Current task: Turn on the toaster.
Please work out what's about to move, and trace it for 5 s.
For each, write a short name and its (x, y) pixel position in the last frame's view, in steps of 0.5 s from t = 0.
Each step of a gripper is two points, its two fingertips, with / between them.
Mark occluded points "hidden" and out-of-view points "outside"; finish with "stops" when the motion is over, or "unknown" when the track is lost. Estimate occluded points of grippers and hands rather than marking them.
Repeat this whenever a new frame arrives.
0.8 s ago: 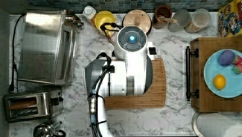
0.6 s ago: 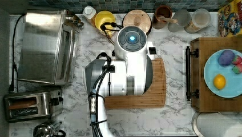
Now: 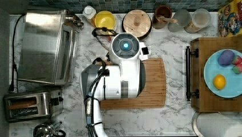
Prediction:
gripper: (121, 65)/(118, 63) (104, 77)/(101, 76) (87, 83)/(84, 83) (74, 89)/(70, 90) (69, 96)/(65, 97) (59, 97)/(55, 98) (52, 98)/(49, 98) (51, 99)/(48, 99) (56, 98)/(52, 98) (58, 100)/(54, 100) (58, 100)/(54, 100)

